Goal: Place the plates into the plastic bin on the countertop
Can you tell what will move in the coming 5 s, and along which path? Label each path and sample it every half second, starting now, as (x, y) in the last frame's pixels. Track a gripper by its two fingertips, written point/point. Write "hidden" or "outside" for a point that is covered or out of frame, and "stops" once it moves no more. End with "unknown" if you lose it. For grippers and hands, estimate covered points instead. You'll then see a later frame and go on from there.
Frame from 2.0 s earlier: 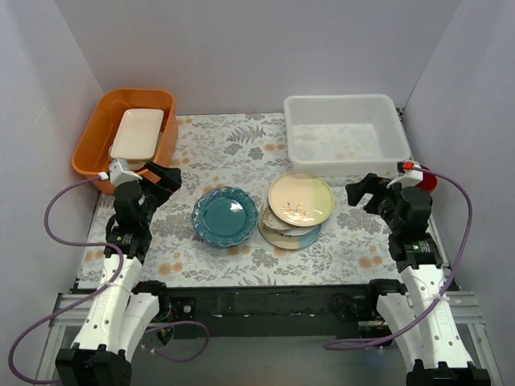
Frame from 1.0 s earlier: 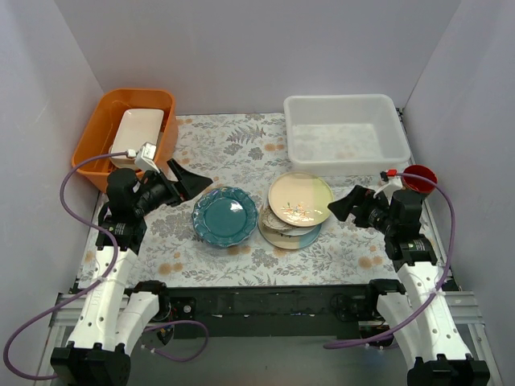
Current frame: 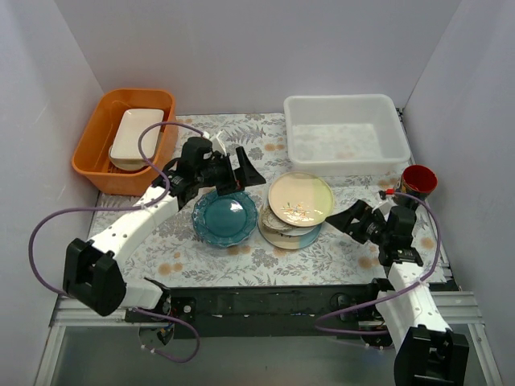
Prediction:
cream and green plate: (301, 199) (301, 199) (301, 199) (301, 199) (300, 198) (298, 197) (298, 199) (297, 204) (296, 214) (296, 211) (297, 207)
robot's left gripper: (244, 187)/(265, 180) (259, 190)/(282, 181) (259, 195)/(283, 186) (259, 199)/(282, 191) (255, 208)/(279, 199) (253, 208)/(277, 200) (251, 209)/(275, 200) (249, 209)/(273, 200) (246, 207)/(270, 198) stops
robot's right gripper: (327, 218)/(340, 226) (328, 218)/(336, 226) (328, 214)/(333, 222) (328, 212)/(330, 218) (325, 205)/(326, 211) (322, 208)/(322, 208) (323, 207)/(323, 208) (324, 211)/(324, 212) (324, 220)/(324, 221) (325, 216)/(326, 217) (325, 213)/(326, 213)

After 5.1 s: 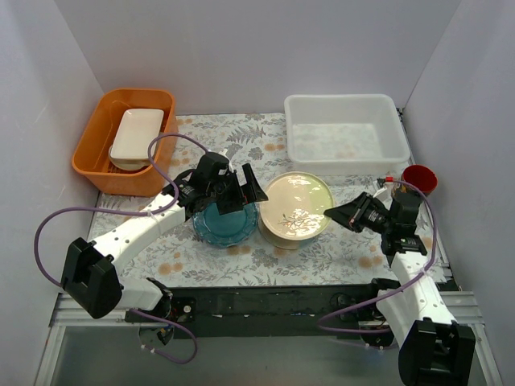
cream and green plate: (297, 206) (300, 183) (308, 159) (316, 140) (322, 134) (328, 124) (332, 126) (333, 130) (334, 135) (336, 137) (338, 138)
robot's left gripper: (243, 207)/(267, 198) (245, 210)/(269, 200) (248, 210)/(271, 200) (248, 217)/(270, 208) (248, 219)/(270, 210) (248, 221)/(270, 213) (247, 222)/(269, 214) (247, 225)/(269, 216) (246, 229)/(268, 221) stops
robot's right gripper: (326, 211)/(326, 211) (329, 188)/(330, 189) (336, 164)/(336, 165) (343, 146)/(344, 147) (348, 140)/(348, 141) (353, 131)/(354, 132) (356, 133)/(357, 135) (357, 138)/(357, 139) (358, 137)/(359, 138) (360, 142)/(361, 143) (360, 143)/(361, 144)

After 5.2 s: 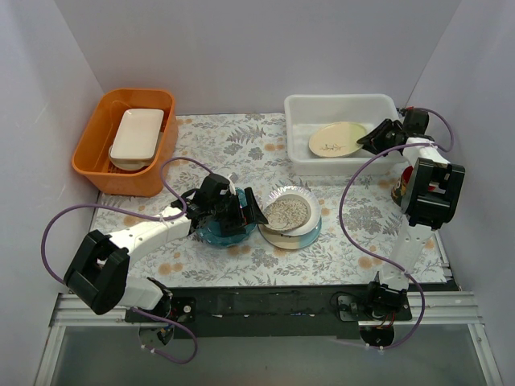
robot's left gripper: (246, 230)/(268, 222) (246, 231)/(267, 222) (245, 231)/(267, 223) (243, 230)/(265, 221) (241, 222)/(263, 213) (236, 222)/(259, 212) (233, 223)/(256, 212) (231, 225)/(254, 214) (215, 223)/(239, 210) (192, 219)/(216, 204) (188, 238)/(211, 221)
robot's right gripper: (359, 141)/(362, 146) (355, 136)/(367, 148) (356, 125)/(370, 139) (356, 106)/(370, 118) (328, 107)/(344, 115) (306, 138)/(322, 142) (301, 175)/(317, 176) (280, 220)/(295, 220) (268, 216)/(283, 218) (255, 202)/(269, 204) (248, 200)/(260, 201)

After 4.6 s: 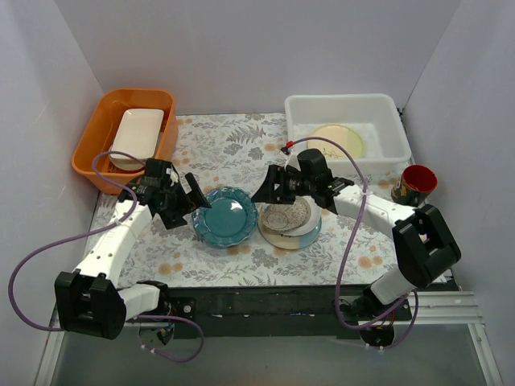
robot's left gripper: (187, 222)/(211, 206) (189, 237)/(211, 221) (192, 235)/(211, 219) (195, 235)/(213, 220) (198, 233)/(214, 220) (198, 235)/(214, 222) (198, 235)/(210, 225) (200, 228)/(204, 225) (201, 222)/(203, 220) (201, 210)/(202, 208) (200, 214)/(202, 211)
robot's right gripper: (251, 199)/(264, 201) (248, 200)/(259, 201) (247, 203)/(258, 204) (247, 205)/(256, 207) (248, 206)/(253, 207) (247, 208)/(252, 210) (247, 208)/(252, 209) (251, 213)/(255, 215) (249, 213)/(254, 215) (248, 215)/(252, 218) (247, 214)/(250, 217)

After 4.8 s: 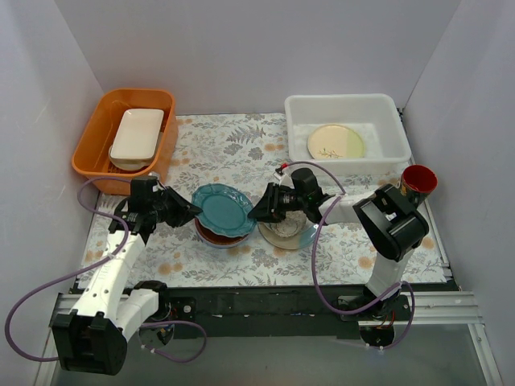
teal scalloped plate: (224, 211) (223, 208) (223, 207) (222, 211) (223, 215) (228, 217) (241, 205) (254, 186) (267, 168) (281, 157) (294, 145)
robot's left gripper: (200, 211)/(202, 209) (202, 216)/(203, 214) (200, 218)/(202, 216) (201, 219)/(205, 214) (196, 227)/(212, 207) (191, 226)/(208, 207) (186, 216)/(204, 197) (188, 221)/(207, 202) (190, 223)/(208, 205) (192, 223)/(210, 205) (196, 223)/(213, 205)
robot's right gripper: (247, 215)/(251, 218) (241, 213)/(244, 216) (242, 214)/(242, 214) (243, 212)/(243, 212) (243, 218)/(244, 218) (248, 219)/(248, 219) (263, 206)/(263, 207) (273, 181)/(274, 181) (287, 173)/(288, 173) (300, 156)/(301, 156) (316, 151)/(316, 152)

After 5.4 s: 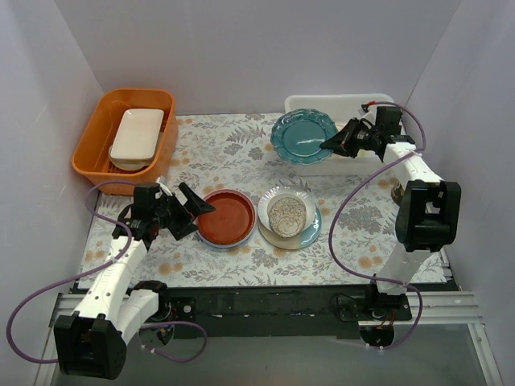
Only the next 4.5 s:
teal scalloped plate: (304, 137) (318, 132) (329, 130) (336, 129) (333, 130) (330, 130) (329, 132) (328, 137) (329, 140) (330, 142)
robot's left gripper: (198, 226)/(214, 207) (199, 228)/(215, 210) (199, 230)/(216, 212) (200, 231)/(216, 213) (200, 232)/(216, 215) stops
robot's right gripper: (322, 146)/(323, 146) (333, 141)/(333, 142) (346, 145)/(346, 146) (349, 143)/(350, 143) (349, 143)/(349, 144) (344, 139)/(344, 140) (343, 140)/(343, 141) (340, 148)/(342, 150) (338, 144)/(344, 152) (340, 144)/(349, 156)

